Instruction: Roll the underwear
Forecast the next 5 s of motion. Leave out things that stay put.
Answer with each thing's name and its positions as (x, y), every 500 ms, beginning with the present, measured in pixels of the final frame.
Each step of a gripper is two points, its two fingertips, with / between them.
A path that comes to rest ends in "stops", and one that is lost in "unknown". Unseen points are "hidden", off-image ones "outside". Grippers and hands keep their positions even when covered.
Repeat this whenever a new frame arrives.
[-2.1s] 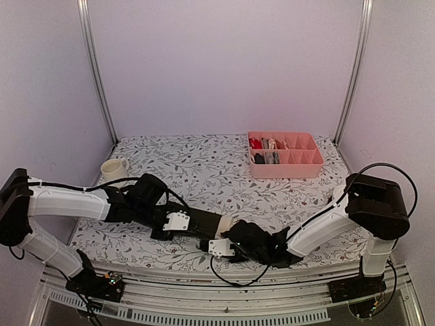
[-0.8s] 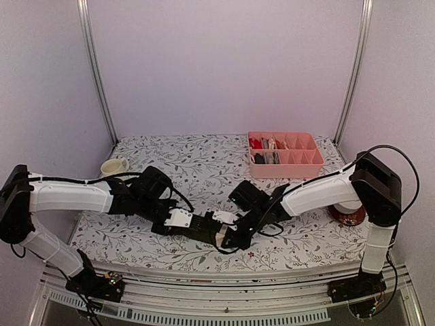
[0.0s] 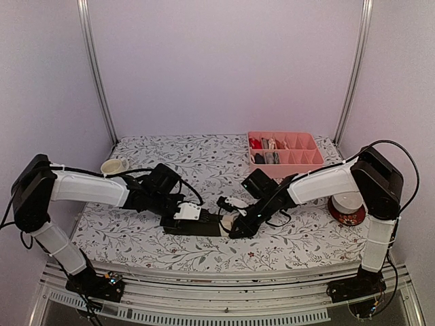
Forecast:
dark olive underwear with cream waistband: (199, 225) (198, 224) (197, 224) (197, 222) (197, 221) (197, 220) (197, 217) (196, 213) (196, 211) stops
robot's left gripper: (192, 218)/(192, 220) (193, 217)/(193, 218) (193, 215)/(193, 217) (192, 214)/(192, 215) (193, 213)/(192, 215) (194, 213)/(194, 217) (193, 196)/(192, 216) (189, 186)/(191, 208) (181, 179)/(187, 203) (181, 166)/(189, 192) (176, 172)/(185, 196)
robot's right gripper: (230, 237)/(232, 234) (226, 235)/(230, 228) (221, 220)/(222, 218) (221, 223)/(224, 218) (222, 221)/(223, 221) (224, 220)/(225, 219) (225, 218)/(225, 217) stops

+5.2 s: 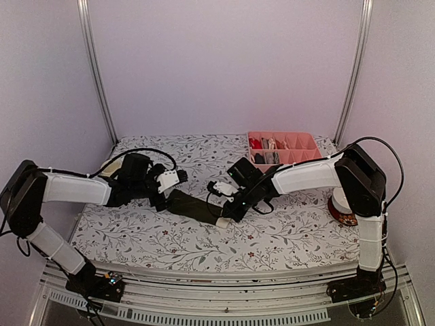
robot's left gripper: (170, 174)/(179, 199) (169, 188)/(177, 212) (167, 183)/(176, 207) (171, 183)/(178, 207) (167, 182)/(177, 204) (167, 183)/(177, 204) (171, 170)/(181, 190) (163, 173)/(175, 192) stops
robot's right gripper: (224, 215)/(225, 215) (224, 215)/(225, 215) (224, 215)/(225, 215) (225, 215)/(225, 215) (225, 215)/(225, 215) (229, 212)/(233, 207) (227, 216)/(233, 207) (231, 216)/(244, 201) (217, 218)/(230, 200) (229, 211)/(242, 194) (230, 209)/(242, 193)

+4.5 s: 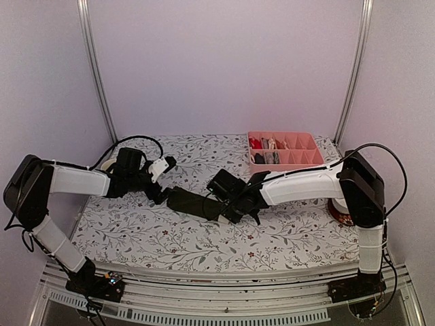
dark olive underwear with cream waistband: (196, 205) (198, 204) (200, 202) (200, 202) (200, 202) (200, 195) (206, 205) (207, 211) (205, 215) (204, 219) (203, 221)
robot's left gripper: (162, 172)/(175, 192) (162, 172)/(175, 192) (162, 172)/(175, 192) (161, 173)/(175, 192) (161, 170)/(174, 190) (166, 173)/(174, 196) (183, 190)/(185, 216) (196, 219)/(190, 247) (176, 202)/(177, 232) (171, 188)/(176, 219) (172, 188)/(176, 219)
robot's right gripper: (229, 211)/(241, 194) (229, 209)/(241, 193) (234, 199)/(249, 179) (229, 215)/(245, 191) (232, 214)/(250, 193) (233, 185)/(250, 167) (246, 196)/(266, 176) (225, 240)/(235, 212) (217, 257)/(219, 226) (212, 254)/(213, 232) (207, 245)/(207, 243)

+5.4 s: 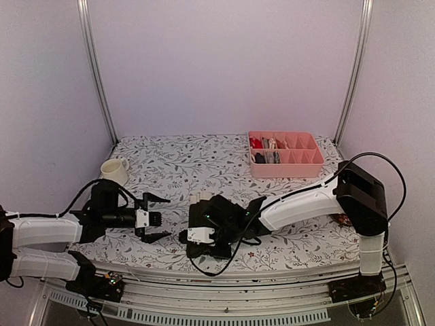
dark olive underwear with cream waistband: (203, 223) (203, 221) (203, 220) (203, 220) (204, 219) (206, 217) (212, 218) (210, 216) (208, 212) stops
robot's left gripper: (170, 202)/(171, 234) (182, 230)/(177, 255) (190, 233)/(185, 255) (197, 233)/(194, 249) (196, 242)/(196, 243) (201, 242)/(201, 242) (214, 243)/(214, 243) (209, 236)/(209, 237) (205, 232)/(205, 232) (201, 229)/(201, 229) (203, 228)/(203, 228)
robot's right gripper: (203, 253)/(203, 252) (203, 248)/(203, 247) (206, 245)/(206, 244) (206, 244)/(206, 244) (205, 244)/(206, 243) (216, 236)/(220, 224) (242, 224)/(252, 204) (228, 214)/(242, 193) (219, 187)/(236, 171) (205, 192)/(220, 178) (211, 197)/(227, 184)

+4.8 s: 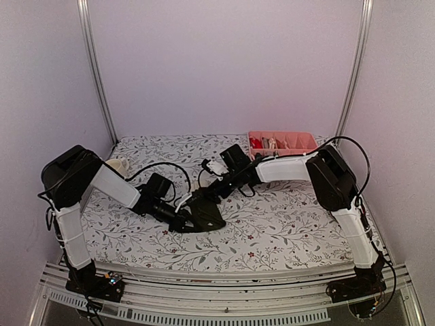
dark olive underwear with cream waistband: (205, 211) (212, 209) (220, 207) (225, 206) stops
robot's left gripper: (201, 229)/(201, 229) (206, 226)/(206, 226) (209, 224)/(209, 225) (211, 223)/(211, 223) (213, 223)/(213, 223) (213, 223)/(213, 223) (213, 223)/(213, 223) (213, 223)/(213, 223) (213, 223)/(213, 223) (210, 219)/(211, 225) (199, 204)/(200, 221)
robot's right gripper: (206, 198)/(220, 183) (227, 200)/(246, 187) (230, 190)/(251, 174) (221, 220)/(225, 209) (220, 233)/(221, 227) (222, 233)/(223, 223) (220, 235)/(223, 221) (221, 233)/(224, 217) (222, 228)/(224, 219) (222, 223)/(223, 222) (223, 226)/(224, 225)

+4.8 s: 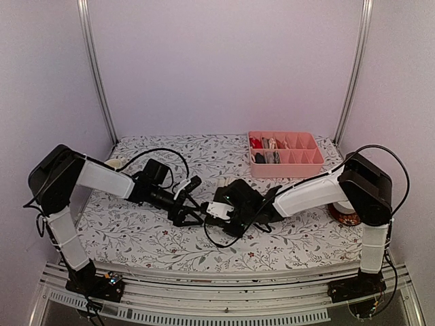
dark olive underwear with cream waistband: (224, 204) (228, 208) (230, 214) stops
robot's left gripper: (200, 209)/(203, 223) (206, 215)/(203, 241) (214, 225)/(212, 249) (220, 227)/(218, 245) (224, 233)/(223, 238) (226, 238)/(226, 239) (224, 236)/(224, 237) stops
robot's right gripper: (221, 226)/(222, 224) (225, 227)/(225, 226) (228, 237)/(229, 236) (229, 238)/(229, 237) (229, 238)/(230, 237) (235, 232)/(239, 222) (246, 242)/(255, 220) (235, 255)/(237, 237) (232, 248)/(231, 237) (231, 245)/(231, 233) (230, 236)/(231, 231)

